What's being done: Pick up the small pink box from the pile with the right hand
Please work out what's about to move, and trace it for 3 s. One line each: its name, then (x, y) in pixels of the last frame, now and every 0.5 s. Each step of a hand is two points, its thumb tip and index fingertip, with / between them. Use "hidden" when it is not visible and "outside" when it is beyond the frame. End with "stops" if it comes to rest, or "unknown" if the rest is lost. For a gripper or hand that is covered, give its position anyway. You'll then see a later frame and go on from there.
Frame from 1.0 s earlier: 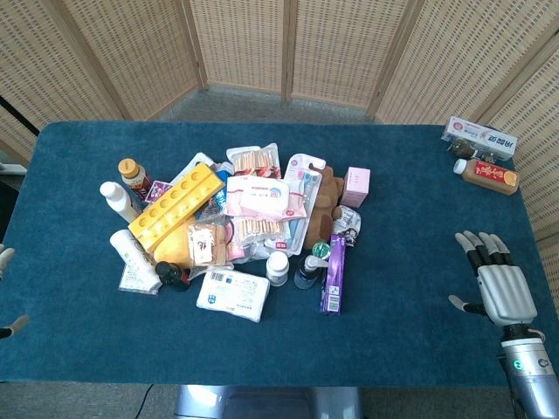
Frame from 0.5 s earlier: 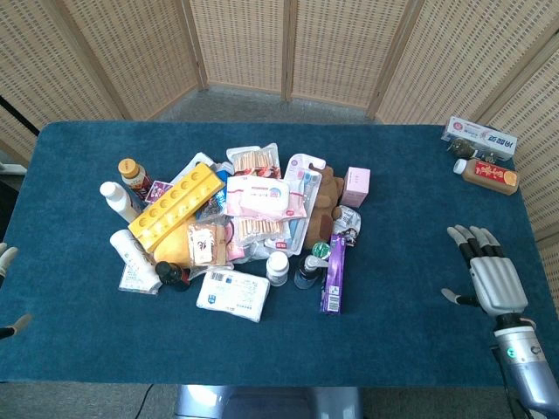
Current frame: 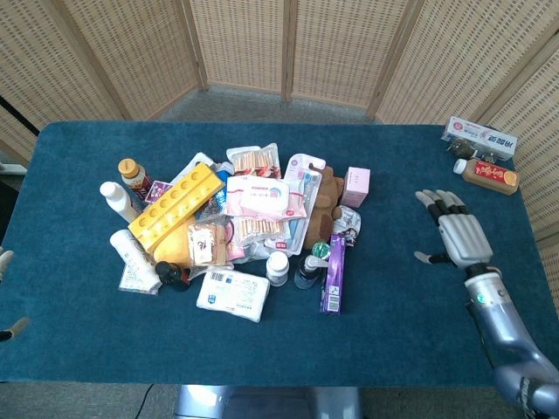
left robot hand: (27, 319)/(12, 252) (21, 321)/(3, 254) (15, 324)/(0, 257) (5, 329)/(0, 262) (4, 333)/(0, 265) (14, 328)/(0, 260) (23, 321)/(5, 254)
right robot hand: (415, 253)/(417, 193) (380, 223)/(382, 165) (362, 209)/(362, 155) (354, 207)/(352, 156) (356, 204)/(352, 168) (361, 204)/(358, 170) (367, 201)/(364, 163)

